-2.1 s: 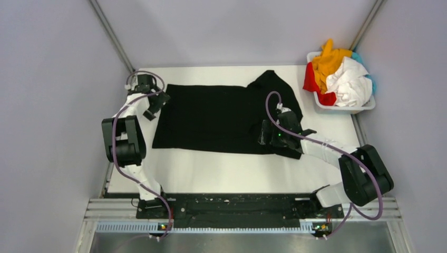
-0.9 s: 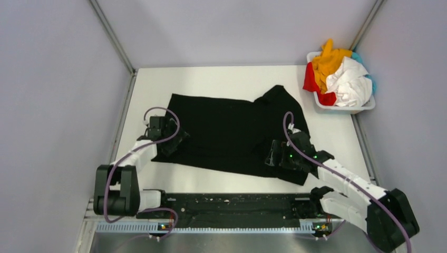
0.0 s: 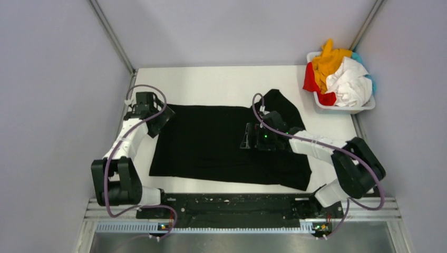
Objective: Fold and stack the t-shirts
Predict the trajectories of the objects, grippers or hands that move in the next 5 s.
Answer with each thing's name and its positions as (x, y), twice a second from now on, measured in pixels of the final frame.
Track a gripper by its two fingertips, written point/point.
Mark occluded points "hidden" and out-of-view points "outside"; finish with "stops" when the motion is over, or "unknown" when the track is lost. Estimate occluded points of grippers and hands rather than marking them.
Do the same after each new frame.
black t-shirt: (233, 143) (233, 143) (233, 143) (233, 143) (233, 144) (233, 144) (233, 144) (232, 148) (231, 149) (230, 153) (231, 156)
robot's left gripper: (160, 131)/(172, 116) (157, 106)/(169, 93) (164, 107)/(171, 102) (170, 108)/(171, 107) (171, 112)/(171, 112) (169, 107)/(169, 107) (169, 109)/(169, 109) (168, 115)/(168, 115) (161, 97)/(161, 97) (164, 116)/(164, 116) (153, 134)/(163, 128)
robot's right gripper: (241, 146)/(257, 148) (236, 115)/(252, 116) (257, 110)/(275, 113) (260, 99)/(278, 102) (260, 91)/(276, 94) (267, 97)/(276, 98) (272, 97)/(273, 97) (280, 108)/(281, 109) (281, 119)/(281, 119) (279, 133)/(280, 133) (275, 162)/(283, 164)

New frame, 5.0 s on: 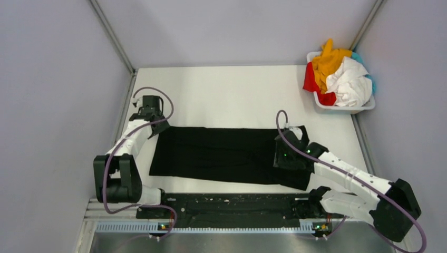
black t-shirt: (231, 156) (231, 156) (231, 156) (231, 156) (231, 156) (231, 155) (235, 137) (243, 130) (248, 129) stops
robot's left gripper: (153, 134)/(163, 128) (159, 127)/(175, 115) (174, 141)/(189, 131) (172, 142)/(187, 131) (170, 142)/(185, 131) (172, 141)/(187, 131) (176, 144)/(190, 132) (210, 160)/(224, 150) (235, 173)/(252, 166) (213, 159)/(233, 154) (199, 177)/(212, 174)
robot's right gripper: (275, 163)/(283, 164) (273, 151)/(294, 155) (276, 141)/(289, 148) (286, 153)/(286, 153) (280, 157)/(297, 170) (272, 147)/(289, 156) (266, 113)/(281, 123) (254, 76)/(266, 85) (240, 67)/(250, 76) (249, 65)/(266, 68) (247, 172)/(265, 163)

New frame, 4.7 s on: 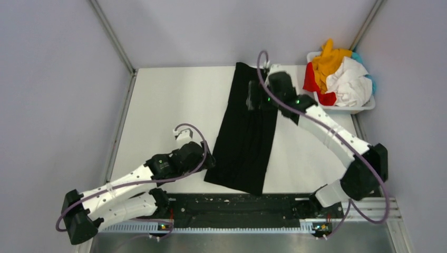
black t-shirt: (249, 128) (249, 128) (249, 128) (249, 131) (250, 123) (251, 114) (252, 110) stops
robot's left gripper: (195, 165)/(214, 160) (204, 179)/(213, 177) (214, 176)/(214, 176) (211, 179)/(211, 179) (220, 145)/(220, 145) (232, 111)/(232, 111) (227, 107)/(239, 105) (212, 115)/(230, 112) (200, 138)/(218, 133) (205, 139)/(221, 134) (218, 137)/(221, 136)
robot's right gripper: (247, 102)/(268, 100) (246, 184)/(263, 175) (249, 192)/(262, 186) (254, 196)/(255, 195) (259, 162)/(260, 162) (270, 131)/(270, 131) (265, 122)/(274, 123) (252, 125)/(268, 123) (236, 120)/(252, 117) (256, 111)/(274, 110) (264, 142)/(281, 143)

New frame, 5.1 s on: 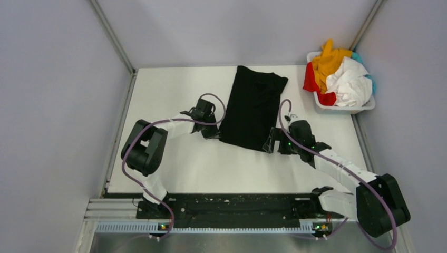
black t-shirt: (252, 110) (249, 119) (245, 129) (239, 141) (240, 137) (242, 131) stops
robot's left gripper: (220, 137)/(220, 137) (220, 137)/(220, 137) (205, 144)/(205, 144) (192, 144)/(192, 144) (210, 112)/(210, 112) (221, 100)/(221, 100) (213, 99)/(228, 95) (225, 119)/(240, 114) (221, 129)/(235, 124) (209, 123)/(225, 120) (221, 125)/(226, 124)
robot's right gripper: (263, 146)/(279, 147) (263, 149)/(266, 149) (255, 166)/(255, 165) (252, 173)/(252, 173) (266, 144)/(266, 144) (270, 128)/(270, 128) (264, 117)/(278, 123) (242, 139)/(250, 141) (250, 151)/(261, 155) (264, 146)/(279, 147) (269, 150)/(285, 151)

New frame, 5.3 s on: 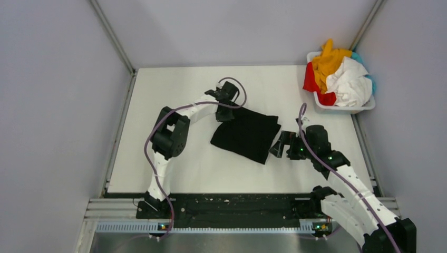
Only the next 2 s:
black t-shirt: (247, 133) (200, 109) (173, 95) (164, 93) (159, 92)
robot's left gripper: (226, 121)/(226, 121) (180, 100)/(180, 100) (149, 90)/(149, 90) (126, 86)/(143, 82) (131, 71)/(151, 61)
robot's right gripper: (270, 150)/(286, 151) (271, 149)/(288, 150) (274, 146)/(292, 148) (276, 146)/(294, 148) (279, 144)/(298, 147)

